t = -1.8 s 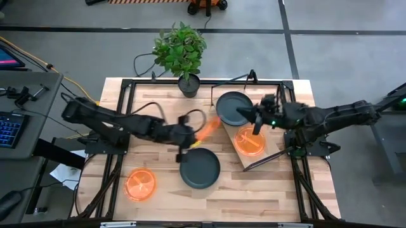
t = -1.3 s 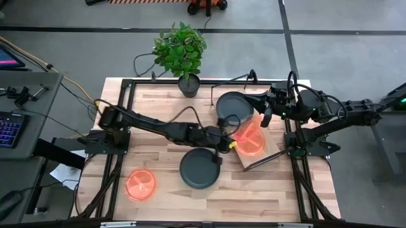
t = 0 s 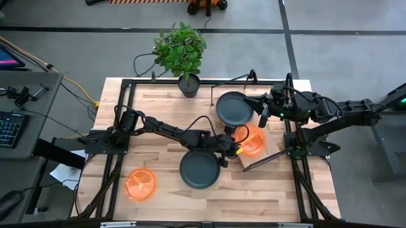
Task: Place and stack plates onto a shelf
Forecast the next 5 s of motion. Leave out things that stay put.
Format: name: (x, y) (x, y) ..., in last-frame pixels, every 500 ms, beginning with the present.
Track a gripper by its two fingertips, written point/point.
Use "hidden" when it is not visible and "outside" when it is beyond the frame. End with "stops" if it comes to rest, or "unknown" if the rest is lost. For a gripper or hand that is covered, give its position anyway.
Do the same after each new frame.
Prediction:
robot's left gripper: (240, 145)/(239, 148) (235, 139)/(234, 144) (216, 126)/(216, 132) (182, 115)/(182, 120) (179, 113)/(179, 118) stops
robot's right gripper: (244, 99)/(244, 99) (244, 99)/(244, 99) (241, 103)/(241, 103) (217, 129)/(220, 125) (210, 155)/(214, 153) (213, 156)/(218, 153) (213, 158)/(217, 154) (222, 149)/(227, 146) (220, 147)/(224, 144) (210, 151)/(213, 148) (212, 159)/(215, 155)

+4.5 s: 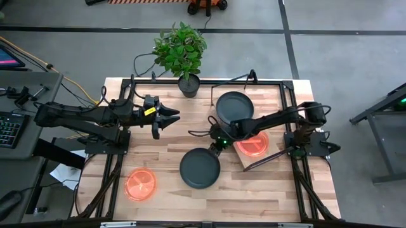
robot's right gripper: (210, 151)/(213, 148) (212, 159)/(215, 155) (213, 159)/(213, 158) (205, 157)/(205, 157) (203, 148)/(203, 148) (205, 147)/(205, 147) (211, 149)/(215, 145) (212, 154)/(216, 150) (213, 160)/(217, 156) (213, 160)/(213, 159) (205, 160)/(205, 160)

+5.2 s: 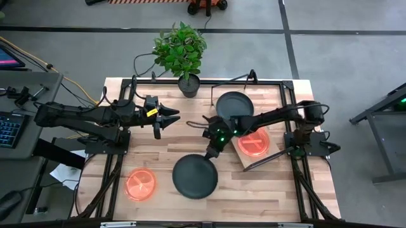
dark grey plate: (195, 176) (219, 144) (245, 106) (238, 104) (236, 106) (234, 108) stops
robot's left gripper: (179, 112)/(180, 117) (179, 111)/(180, 116) (179, 110)/(180, 115) (179, 109)/(180, 114) (179, 109)/(180, 113) (179, 109)/(180, 113) (179, 109)/(180, 113) (179, 111)/(180, 115) (175, 139)/(174, 143) (160, 175)/(157, 180) (157, 174)/(153, 178)
robot's right gripper: (204, 159)/(204, 159) (230, 129)/(230, 129) (262, 99)/(262, 99) (255, 96)/(255, 96) (251, 99)/(251, 99) (250, 99)/(251, 99) (251, 100)/(257, 98) (248, 112)/(252, 109) (237, 122)/(238, 119) (231, 126)/(233, 124) (228, 130)/(231, 127)

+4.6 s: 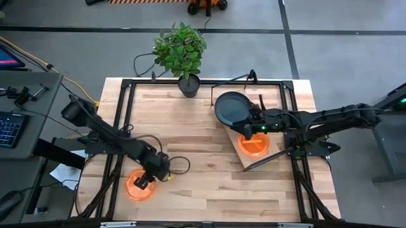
translucent orange plate: (140, 184) (140, 184) (146, 185) (151, 186) (173, 177) (221, 152) (237, 145) (245, 143) (252, 140) stops
robot's left gripper: (158, 177)/(155, 181) (156, 175)/(152, 180) (152, 180)/(148, 183) (153, 178)/(153, 178) (175, 161)/(175, 161) (214, 138)/(214, 138) (240, 127)/(240, 127) (246, 125)/(246, 125) (245, 126)/(247, 128) (238, 120)/(240, 123) (201, 124)/(201, 125)
robot's right gripper: (230, 127)/(233, 125) (228, 130)/(231, 127) (228, 130)/(231, 127) (228, 130)/(231, 127) (226, 129)/(227, 127) (248, 100)/(245, 94) (248, 97)/(248, 91) (247, 99)/(247, 93) (247, 100)/(247, 93) (246, 101)/(246, 95) (246, 103)/(246, 96)

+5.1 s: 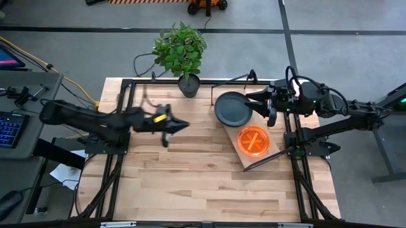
robot's left gripper: (191, 124)/(191, 124) (167, 126)/(167, 126) (161, 131)/(161, 131) (162, 133)/(162, 133) stops
robot's right gripper: (245, 103)/(246, 96) (245, 103)/(246, 98) (245, 102)/(246, 98) (249, 111)/(249, 106) (267, 125)/(267, 125) (268, 124)/(268, 124) (259, 130)/(259, 130) (257, 135)/(257, 135) stops

